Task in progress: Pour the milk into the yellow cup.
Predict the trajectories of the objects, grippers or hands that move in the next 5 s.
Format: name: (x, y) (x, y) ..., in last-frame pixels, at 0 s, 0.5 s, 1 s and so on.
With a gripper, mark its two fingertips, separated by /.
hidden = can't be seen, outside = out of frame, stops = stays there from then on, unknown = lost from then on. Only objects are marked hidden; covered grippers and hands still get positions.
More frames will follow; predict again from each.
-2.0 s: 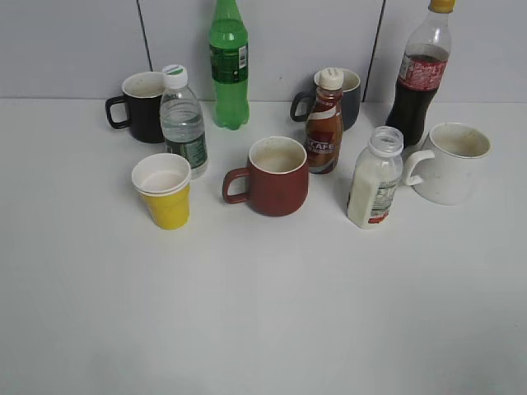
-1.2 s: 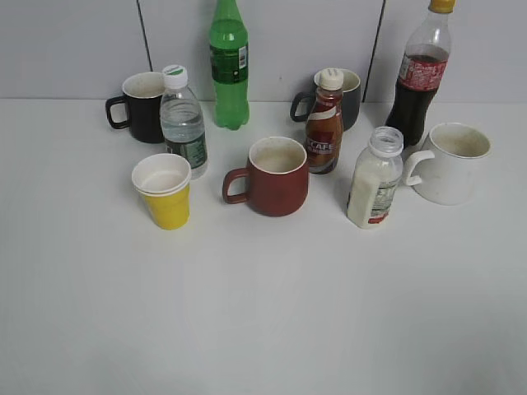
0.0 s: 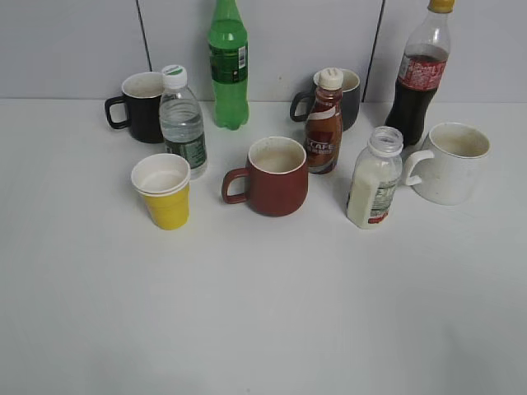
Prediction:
yellow paper cup: (164, 191) (164, 191) (164, 191) (164, 191) (164, 191) (165, 190) (169, 185) (169, 179) (169, 171) stops
robot's left gripper: outside outside (19, 112)/(42, 116) (86, 199)/(119, 218) (124, 206)/(153, 228) (148, 195)/(173, 215) (174, 176)/(198, 197) (176, 178)/(196, 194) (178, 174)/(195, 188) (181, 166)/(197, 182) (182, 166)/(197, 182)
robot's right gripper: outside outside (483, 84)/outside (389, 161)/(433, 141) (370, 205)/(411, 187) (372, 203)/(413, 188) (372, 202)/(414, 187) (368, 185)/(410, 171) (364, 199)/(404, 189) (356, 190)/(391, 180) (358, 188)/(386, 180)

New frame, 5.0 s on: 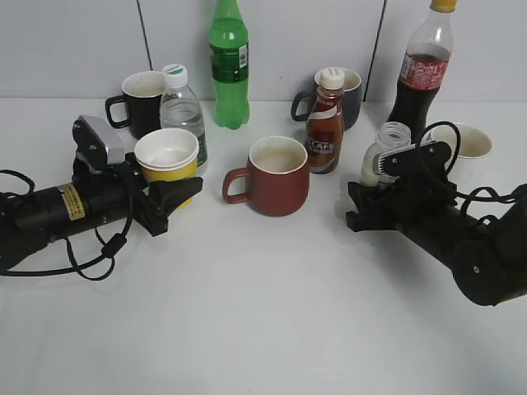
yellow paper cup: (170, 168) (189, 169) (215, 168) (231, 178) (246, 188) (255, 194) (256, 199) (258, 204) (259, 204) (259, 204) (257, 195)
open milk bottle: (381, 174) (363, 144) (338, 107) (326, 114) (313, 121) (306, 126) (305, 126) (303, 122) (302, 120) (301, 119) (303, 115)
robot's left gripper: (181, 166)/(197, 182) (203, 177)/(218, 194) (235, 163)/(250, 182) (266, 182)/(280, 204) (264, 187)/(278, 209) (267, 195)/(280, 218) (270, 198)/(282, 222) (272, 203)/(283, 229) stops
robot's right gripper: (358, 188)/(386, 180) (348, 162)/(376, 149) (309, 136)/(332, 110) (301, 137)/(312, 103) (305, 138)/(308, 102) (307, 138)/(305, 101) (308, 134)/(302, 99) (307, 126)/(300, 91) (306, 123)/(298, 88) (306, 120)/(297, 85) (306, 118)/(298, 84)

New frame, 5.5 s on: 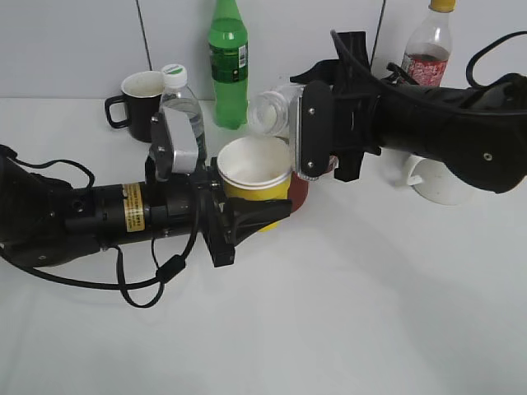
yellow paper cup: (255, 184) (206, 175) (169, 168) (169, 171) (175, 179) (178, 183) stops
open milk bottle: (306, 111) (353, 89) (387, 88) (374, 151) (370, 163) (368, 167) (369, 174) stops
robot's left gripper: (274, 183)/(287, 206) (225, 165)/(239, 183) (178, 167)/(194, 181) (178, 172)/(194, 184) (185, 186)/(200, 198) (180, 188)/(203, 206) (163, 195)/(189, 213) (140, 198)/(168, 216) (87, 185)/(127, 194) outside/(33, 206) outside
robot's right gripper: (302, 118)/(303, 81) (296, 98)/(318, 68) (362, 123)/(391, 110) (343, 174)/(368, 162) (340, 186)/(364, 175) (340, 186)/(364, 174) (341, 194)/(366, 182) (347, 199)/(379, 185) (374, 216)/(410, 205) (418, 217)/(462, 201) outside

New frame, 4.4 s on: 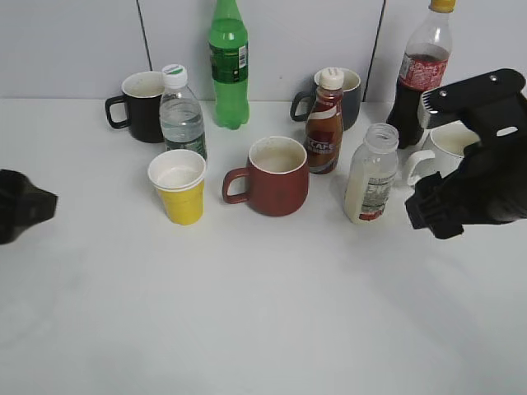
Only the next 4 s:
robot's left gripper: (6, 201)/(56, 205) outside outside stops
robot's right gripper: (416, 207)/(460, 192) outside outside outside outside outside outside outside outside

